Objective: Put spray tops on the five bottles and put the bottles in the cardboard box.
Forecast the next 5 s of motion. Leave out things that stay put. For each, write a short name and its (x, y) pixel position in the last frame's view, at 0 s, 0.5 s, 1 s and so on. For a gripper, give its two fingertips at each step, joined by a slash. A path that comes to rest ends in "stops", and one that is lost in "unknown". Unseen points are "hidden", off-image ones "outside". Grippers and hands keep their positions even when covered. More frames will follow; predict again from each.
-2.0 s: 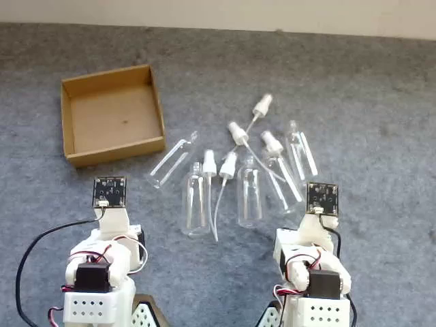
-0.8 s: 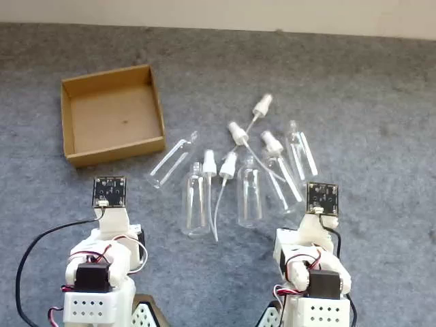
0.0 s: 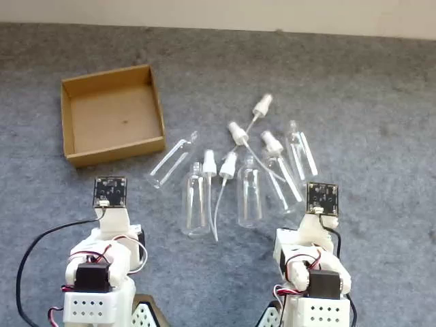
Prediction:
clear plastic bottle: (172, 161) (172, 161) (172, 161) (172, 161) (172, 161) (172, 161) (172, 161) (174, 162) (172, 160) (172, 138) (174, 144)
left gripper: (117, 219)/(125, 219) (123, 196)/(129, 199) (123, 193)/(130, 196) (104, 160)/(112, 172) (120, 151)/(139, 171) (135, 151)/(163, 173) (145, 150)/(175, 173) (153, 153)/(184, 180) (156, 153)/(183, 178) (158, 134)/(181, 156) (158, 140)/(183, 165)

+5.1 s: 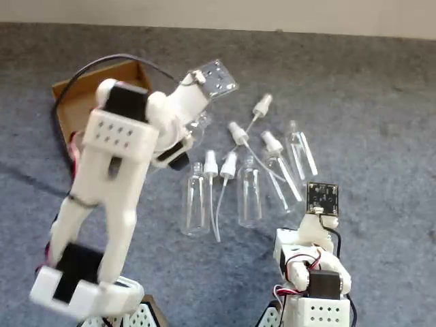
clear plastic bottle: (174, 146) (167, 172) (163, 184) (163, 181) (158, 179) (153, 178) (153, 179) (154, 181) (154, 181) (162, 183) (183, 191)
white spray top with tube: (249, 146) (249, 146) (249, 146) (249, 146) (249, 146) (249, 146) (249, 146) (249, 147) (247, 147) (246, 137) (255, 113)
left gripper: (158, 143)/(184, 169) (150, 153)/(178, 185) (153, 161)/(185, 189) (151, 165)/(189, 181) (146, 169)/(188, 175) (138, 170)/(182, 174) (139, 171)/(182, 175) (140, 171)/(183, 176) (140, 171)/(183, 176) (150, 172)/(192, 180) (171, 177)/(214, 191)
right gripper: (300, 222)/(307, 222) (300, 222)/(307, 222) (289, 202)/(296, 201) (289, 174)/(297, 172) (273, 146)/(284, 141) (242, 131)/(258, 122) (226, 136)/(249, 123) (222, 141)/(245, 128) (224, 145)/(241, 133) (222, 132)/(237, 122) (234, 97)/(255, 91)

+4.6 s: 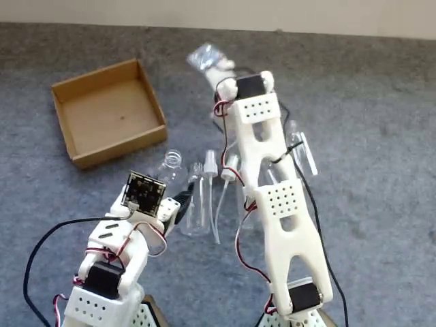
clear plastic bottle: (163, 184) (188, 193) (212, 202) (229, 214) (233, 217) (233, 217) (233, 218) (235, 219) (236, 218) stops
white spray top with tube: (245, 135) (258, 107) (270, 79) (297, 101) (296, 127) (279, 125) (270, 131) (265, 150) (273, 149) (283, 147) (298, 140)
left gripper: (152, 172)/(194, 181) (176, 179)/(219, 194) (201, 185)/(244, 207) (220, 194)/(263, 222) (224, 198)/(266, 228) (224, 198)/(266, 228) (225, 198)/(267, 228) (227, 200)/(268, 230) (227, 198)/(268, 228) (227, 196)/(269, 226) (226, 194)/(267, 221)
right gripper: (221, 128)/(236, 119) (237, 89)/(260, 84) (254, 50)/(285, 50) (284, 65)/(321, 69) (284, 98)/(320, 101) (267, 100)/(300, 101) (258, 108)/(290, 109) (252, 130)/(283, 130) (264, 127)/(295, 129) (276, 121)/(309, 125) (293, 113)/(327, 120)

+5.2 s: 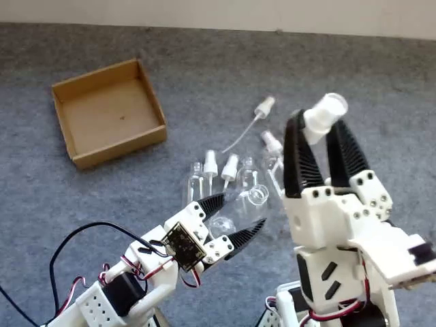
clear plastic bottle: (236, 213) (236, 213) (232, 206) (227, 200) (224, 201) (210, 178) (170, 155) (156, 145) (153, 136) (190, 133) (210, 135)
white spray top with tube: (305, 136) (320, 129) (289, 143) (259, 157) (247, 176) (222, 151) (178, 126) (161, 111) (156, 98) (194, 96) (214, 99)
left gripper: (225, 193)/(266, 218) (225, 193)/(266, 218) (220, 186)/(260, 216) (215, 179)/(254, 213) (214, 178)/(252, 211) (189, 162)/(235, 181) (151, 144)/(200, 146) (135, 133)/(188, 132) (129, 124)/(185, 122) (170, 125)/(221, 126) (193, 129)/(241, 132)
right gripper: (300, 110)/(335, 117) (318, 104)/(349, 116) (285, 122)/(315, 127) (252, 140)/(282, 138) (229, 169)/(270, 162) (238, 175)/(268, 157) (245, 179)/(270, 167) (221, 187)/(235, 180) (202, 192)/(206, 189) (197, 190)/(203, 186) (195, 188)/(201, 184)

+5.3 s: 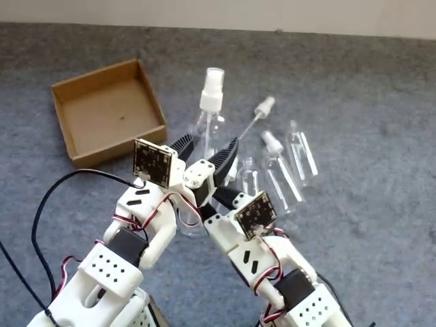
clear plastic bottle: (207, 141) (207, 142) (205, 144) (199, 149) (188, 159) (137, 130) (99, 96) (99, 80) (106, 72) (112, 73) (119, 72)
white spray top with tube: (210, 107) (208, 109) (206, 110) (200, 115) (188, 125) (135, 97) (92, 63) (91, 49) (100, 44) (107, 46) (117, 45)
left gripper: (191, 134)/(238, 137) (191, 134)/(238, 137) (189, 136)/(235, 139) (183, 141)/(230, 143) (172, 151)/(221, 153) (121, 124)/(165, 124) (84, 92)/(123, 89) (85, 75)/(120, 71) (93, 66)/(125, 62) (99, 65)/(129, 61) (106, 65)/(136, 62)
right gripper: (196, 187)/(202, 183) (214, 180)/(219, 176) (213, 180)/(219, 176) (214, 178)/(219, 174) (217, 174)/(221, 170) stops

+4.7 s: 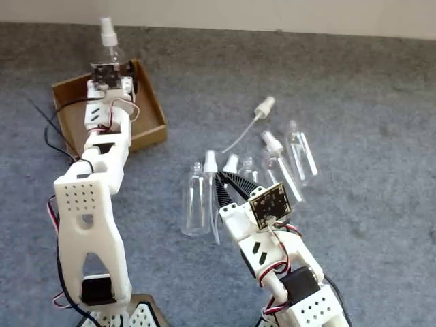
clear plastic bottle: (115, 73) (122, 72) (125, 74) (126, 76) stops
white spray top with tube: (111, 46) (121, 44) (124, 46) (123, 50) (123, 53) stops
clear plastic bottle: (196, 201) (196, 201) (196, 201) (196, 201) (196, 201) (196, 201) (196, 201) (196, 201) (196, 201) (196, 201) (183, 200)
left gripper: (102, 65)/(131, 61) (108, 65)/(138, 63) (109, 65)/(144, 63) (107, 67)/(149, 65) (105, 71)/(152, 69) (101, 84)/(151, 86) (117, 118)/(170, 123) (153, 170)/(201, 180) (171, 204)/(211, 215) (174, 200)/(216, 203) (170, 202)/(198, 206)
right gripper: (217, 174)/(221, 172) (217, 174)/(221, 172) (217, 174)/(221, 172) (217, 174)/(221, 172) (217, 175)/(222, 172) (221, 175)/(225, 173) (227, 178)/(231, 176) (233, 182)/(238, 180) (236, 183)/(240, 181) stops

